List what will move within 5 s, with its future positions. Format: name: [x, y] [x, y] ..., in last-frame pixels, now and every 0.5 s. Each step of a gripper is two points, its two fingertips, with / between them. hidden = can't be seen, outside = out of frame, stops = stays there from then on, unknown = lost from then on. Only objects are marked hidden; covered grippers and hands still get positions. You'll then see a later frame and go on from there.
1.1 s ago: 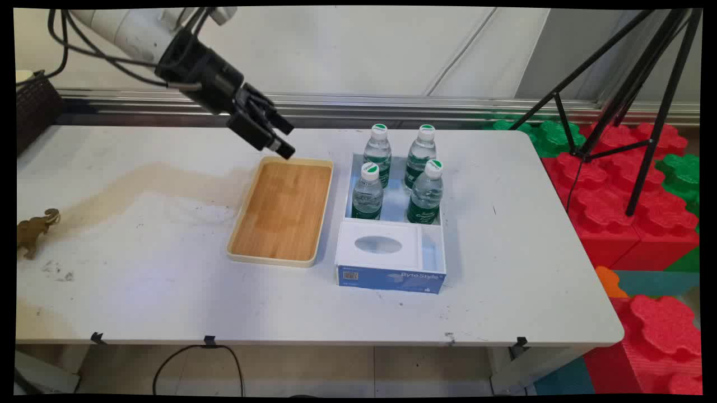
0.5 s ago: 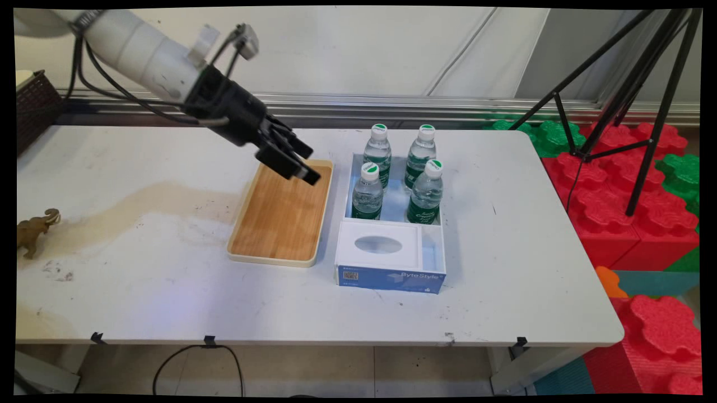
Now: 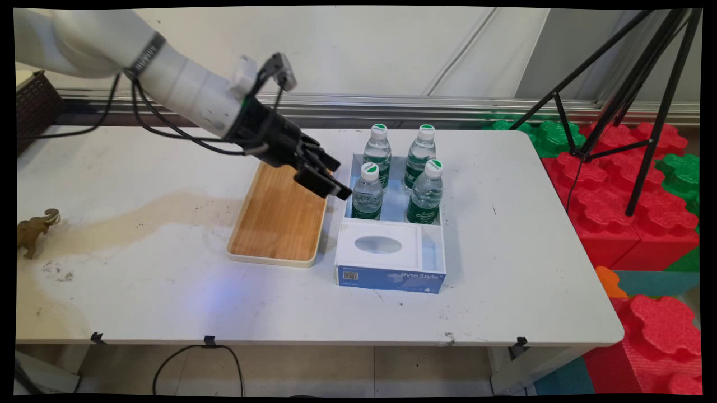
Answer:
water bottle with green label: [367, 199] [367, 199] [367, 199] [365, 196] [361, 182] [347, 146] [327, 123] [323, 129] [319, 135] [316, 142] [316, 147]
black robot gripper: [348, 195]/[337, 166] [364, 202]/[353, 172] [375, 204]/[367, 176] [375, 196]/[366, 174] [372, 178]/[362, 160] [356, 140]/[349, 121] [335, 116]/[332, 97] [330, 122]/[327, 105] [326, 128]/[322, 112] [323, 135]/[320, 120] [323, 140]/[319, 125]

